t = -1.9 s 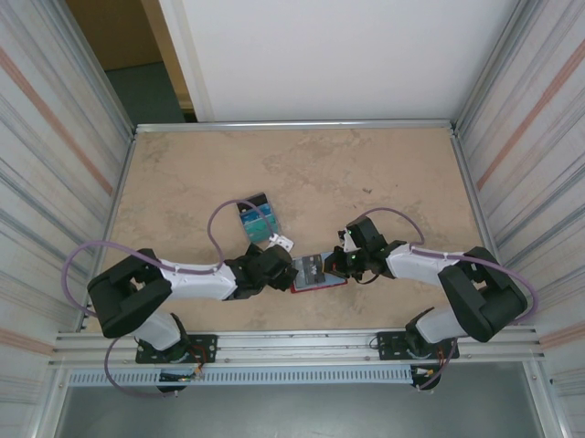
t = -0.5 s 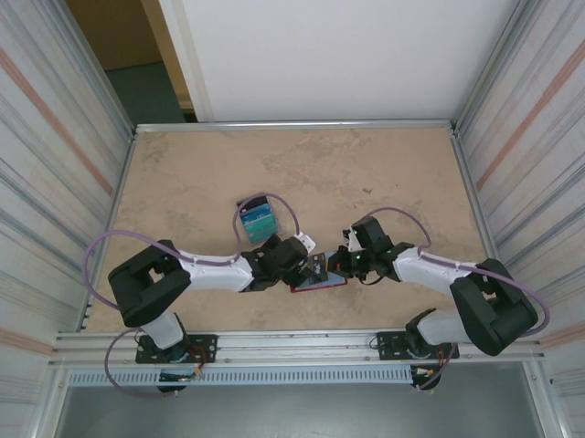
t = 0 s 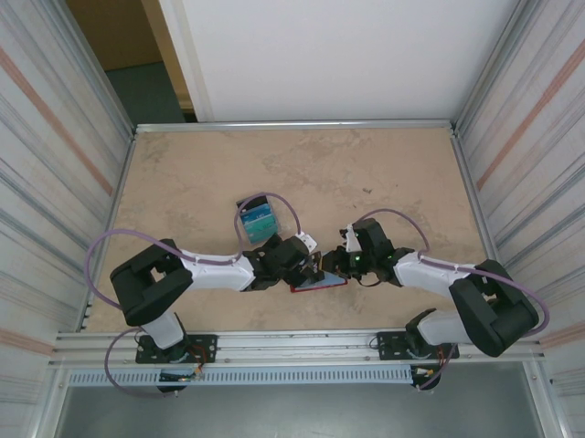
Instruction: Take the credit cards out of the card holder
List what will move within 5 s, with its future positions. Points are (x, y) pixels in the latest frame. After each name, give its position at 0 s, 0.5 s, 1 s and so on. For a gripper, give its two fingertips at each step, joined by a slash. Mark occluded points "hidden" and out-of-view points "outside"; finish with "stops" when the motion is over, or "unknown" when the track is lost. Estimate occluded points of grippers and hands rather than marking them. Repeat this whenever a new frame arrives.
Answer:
black credit card: (316, 266) (316, 265) (330, 261) (324, 248) (291, 249) (283, 255) (284, 256) (273, 241) (265, 224) (263, 220) (267, 238)
robot's left gripper: (285, 243)/(307, 266) (285, 243)/(307, 266) (281, 243)/(304, 266) (262, 221)/(293, 238) (246, 215)/(267, 230) (272, 234)/(277, 250) (282, 254)/(283, 254) (267, 238)/(267, 239) (255, 221)/(255, 221) (253, 217)/(253, 217) (244, 213)/(258, 227)
robot's right gripper: (320, 265)/(323, 266) (318, 269)/(319, 269) (332, 265)/(332, 265) (329, 251)/(329, 251) (298, 252)/(298, 252) (289, 256)/(290, 256) (290, 259)/(290, 259) (293, 242)/(300, 235) (277, 218)/(282, 213) (272, 212)/(272, 212) (278, 233)/(278, 232)

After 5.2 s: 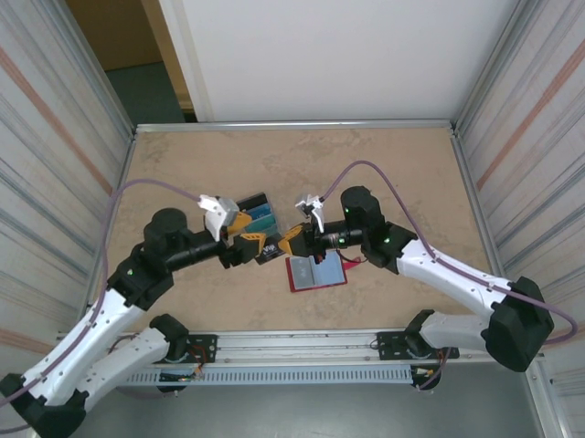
black credit card: (270, 249) (273, 249) (257, 207) (253, 202) stops
robot's left gripper: (252, 220)/(265, 237) (271, 248)/(271, 248) (253, 216)/(253, 216) (251, 201)/(251, 201) (251, 196)/(251, 196) (254, 200)/(254, 200) (250, 197)/(252, 202) (238, 177)/(257, 204) (200, 195)/(234, 207) (198, 200)/(231, 207) (199, 201)/(232, 207)
robot's right gripper: (279, 242)/(279, 242) (283, 243)/(283, 243) (290, 228)/(301, 215) (295, 216)/(320, 204) (304, 211)/(331, 202) (307, 211)/(335, 204) (308, 212)/(337, 206) (306, 240)/(321, 238) (296, 266)/(306, 264) (291, 275)/(305, 271) (295, 278)/(307, 274)

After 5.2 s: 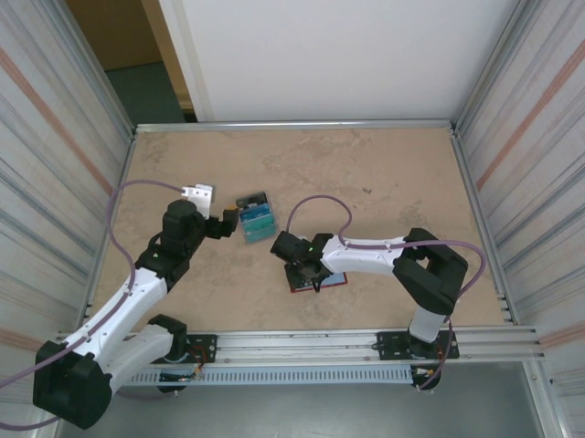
red card holder: (316, 271) (316, 271) (316, 271) (316, 270) (316, 270) (318, 270) (328, 267) (340, 264) stops
robot's left gripper: (198, 200)/(232, 207) (199, 201)/(232, 208) (204, 201)/(237, 210) (202, 201)/(235, 210) (202, 201)/(235, 209) (202, 202)/(236, 210) (211, 200)/(244, 211) (222, 200)/(254, 215) stops
robot's right gripper: (295, 278)/(307, 275) (301, 275)/(307, 274) (301, 275)/(308, 273) (294, 278)/(305, 274) (295, 279)/(306, 274) (298, 276)/(304, 274) (311, 270)/(316, 268) (325, 265)/(329, 264) (327, 264)/(339, 263) (321, 270)/(337, 267) (319, 270)/(335, 267)

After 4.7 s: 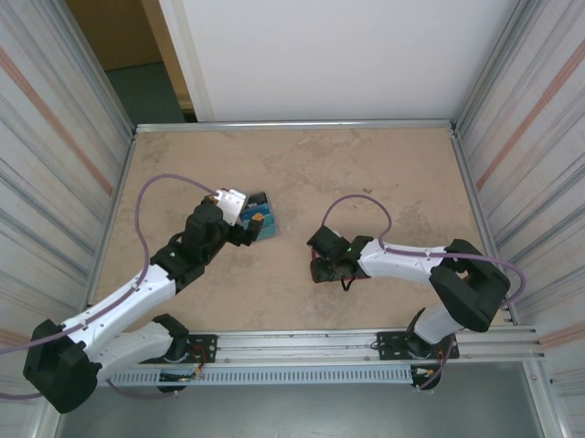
red card holder: (340, 263) (340, 263) (329, 268) stops
robot's left gripper: (225, 199)/(258, 214) (225, 199)/(257, 214) (232, 200)/(264, 217) (244, 209)/(276, 226) (242, 208)/(274, 224) (255, 215)/(285, 235) (268, 232)/(293, 256) (273, 240)/(297, 263) (281, 236)/(306, 256) (279, 241)/(303, 262) (278, 245)/(302, 265)
robot's right gripper: (318, 270)/(336, 267) (325, 268)/(336, 267) (320, 272)/(323, 272) (314, 277)/(321, 274) (322, 269)/(330, 267) (337, 262)/(347, 262) (359, 259)/(367, 261) (347, 256)/(354, 258) (332, 257)/(338, 259) (324, 258)/(329, 260) (321, 262)/(325, 264)

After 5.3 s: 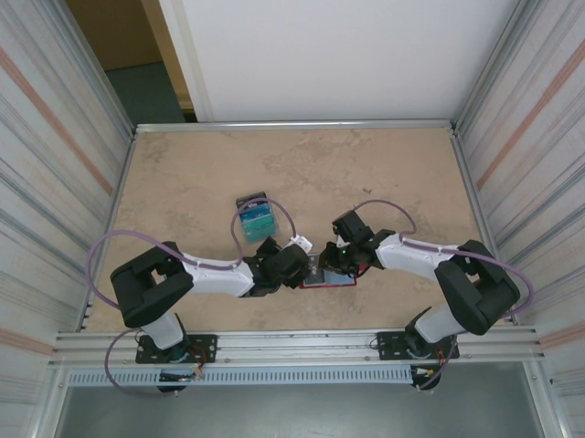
black credit card: (314, 268) (314, 268) (314, 268) (314, 268) (320, 268) (321, 268) (321, 268) (323, 268) (325, 267) (328, 265) (332, 260)
robot's left gripper: (278, 244)/(302, 265) (279, 244)/(303, 265) (279, 244)/(302, 265) (280, 244)/(303, 265) (279, 244)/(303, 265) (279, 244)/(303, 265) (292, 239)/(314, 263) (298, 241)/(319, 266) stops
robot's right gripper: (321, 264)/(325, 265) (321, 266)/(324, 267) (322, 265)/(324, 266) (324, 265)/(324, 265) (330, 266)/(330, 266) (332, 266)/(332, 266) (332, 266)/(332, 266) (334, 266)/(334, 266) (340, 265)/(340, 265) (329, 261)/(333, 263) (331, 266)/(331, 266)

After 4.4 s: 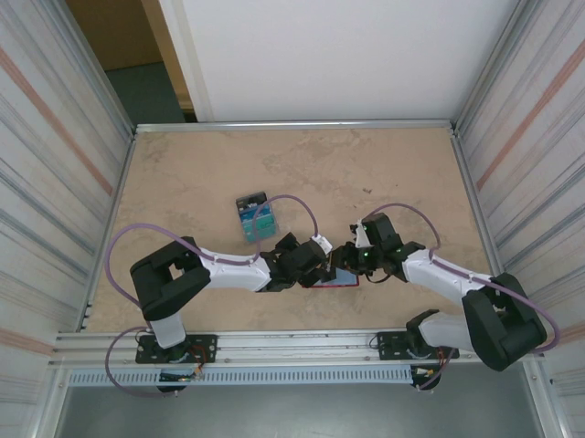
black credit card: (327, 266) (331, 261) (336, 257) (335, 254) (312, 258) (299, 262) (297, 265) (293, 257) (283, 239) (275, 225) (268, 218)
robot's left gripper: (298, 241)/(319, 266) (297, 242)/(319, 266) (291, 244)/(313, 267) (275, 223)/(305, 243) (262, 220)/(281, 237) (283, 246)/(290, 264) (296, 264)/(296, 264) (292, 258)/(292, 258) (276, 241)/(276, 241) (271, 232)/(271, 232) (264, 225)/(264, 225)
robot's right gripper: (330, 260)/(336, 262) (330, 266)/(330, 266) (345, 258)/(345, 258) (337, 258)/(337, 258) (315, 259)/(315, 259) (301, 262)/(301, 262) (301, 265)/(301, 265) (303, 255)/(311, 242) (316, 222)/(331, 215) (289, 219)/(297, 217) (271, 220)/(274, 217)

